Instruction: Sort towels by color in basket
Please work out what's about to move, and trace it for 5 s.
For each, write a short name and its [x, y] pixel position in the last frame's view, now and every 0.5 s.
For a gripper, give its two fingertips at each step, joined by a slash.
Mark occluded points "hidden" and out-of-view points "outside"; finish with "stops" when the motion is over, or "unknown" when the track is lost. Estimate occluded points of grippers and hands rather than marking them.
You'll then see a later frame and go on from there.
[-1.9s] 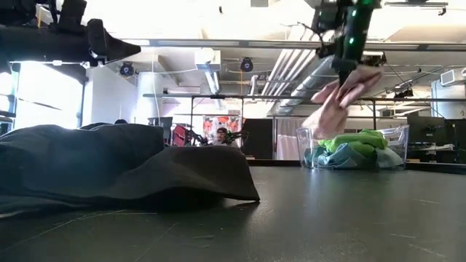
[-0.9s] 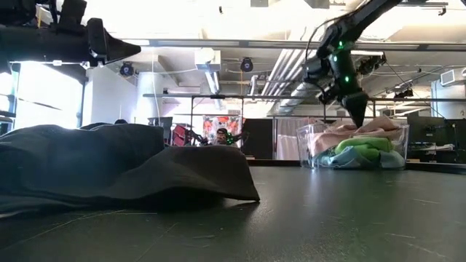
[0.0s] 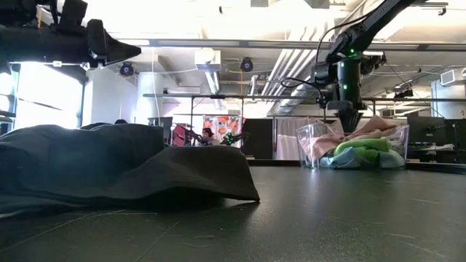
teal towel: hidden hidden hidden hidden hidden hidden hidden hidden [188, 144] [194, 125] [200, 106]
left gripper: [141, 50]/[141, 52] [141, 50]/[141, 52] [141, 52]/[141, 53] [141, 48]/[141, 49] [142, 34]/[143, 36] [159, 47]/[162, 49] [161, 87]/[165, 89] [163, 127]/[167, 128] [174, 138]/[178, 138] [199, 105]/[202, 106] [223, 71]/[225, 73]
right gripper: [348, 138]/[350, 138] [358, 122]/[361, 121] [365, 135]/[369, 134] [340, 101]/[344, 101] [286, 89]/[289, 93] [248, 109]/[250, 112] [243, 111]/[247, 115] [239, 113]/[245, 119] [233, 110]/[241, 116] [224, 98]/[232, 105] [214, 87]/[224, 94]

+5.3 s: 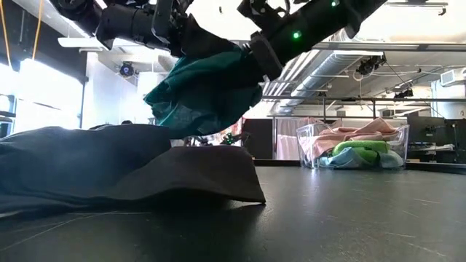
teal towel: [204, 95] [310, 67] hidden hidden hidden hidden hidden hidden hidden hidden hidden
left gripper: [238, 51]/[240, 53] [220, 69]/[222, 71] [209, 83]/[210, 85] [210, 80]/[210, 83] [212, 77]/[212, 79] stops

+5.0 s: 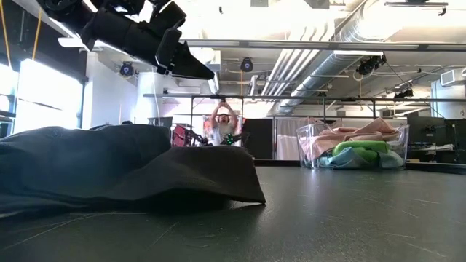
left gripper: [214, 75]/[214, 77] [214, 76]/[214, 78] [214, 76]/[214, 78] [213, 76]/[213, 79] [213, 76]/[213, 79] [213, 76]/[213, 79] [213, 76]/[213, 79] [213, 76]/[213, 79] [202, 76]/[204, 78] [144, 98]/[147, 99] [107, 127]/[111, 126]
right gripper: outside outside outside outside outside outside outside [347, 20]/[349, 40] [265, 55]/[267, 72] [163, 101]/[171, 114] [123, 145]/[135, 150]

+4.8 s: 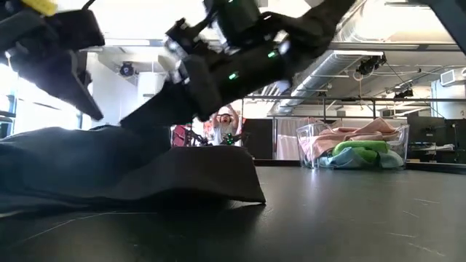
dark gray towel: [121, 170] [137, 173] [236, 136] [375, 73] hidden hidden hidden hidden hidden hidden hidden
left gripper: [98, 118]/[102, 117] [116, 132]/[119, 131] [126, 116]/[129, 115] [142, 98]/[144, 99] [160, 83]/[161, 85] [165, 80]/[166, 82] [169, 77]/[169, 79] stops
right gripper: [120, 122]/[134, 132] [137, 155]/[147, 156] [215, 91]/[218, 93] outside outside outside outside outside outside outside outside

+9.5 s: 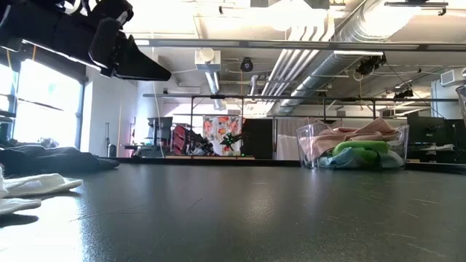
left gripper: [170, 74]/[170, 76] [170, 74]/[170, 76] [170, 74]/[170, 76] [170, 74]/[170, 76] [171, 73]/[171, 76] [178, 70]/[176, 78] [187, 83]/[185, 88] [189, 86]/[187, 89] [155, 96]/[156, 98] [112, 108]/[115, 109] [70, 121]/[75, 120]
right gripper: outside outside outside outside outside [387, 37]/[389, 41] [272, 96]/[275, 101] [245, 94]/[250, 100] [237, 93]/[242, 101] [234, 93]/[239, 102] [231, 92]/[236, 104]

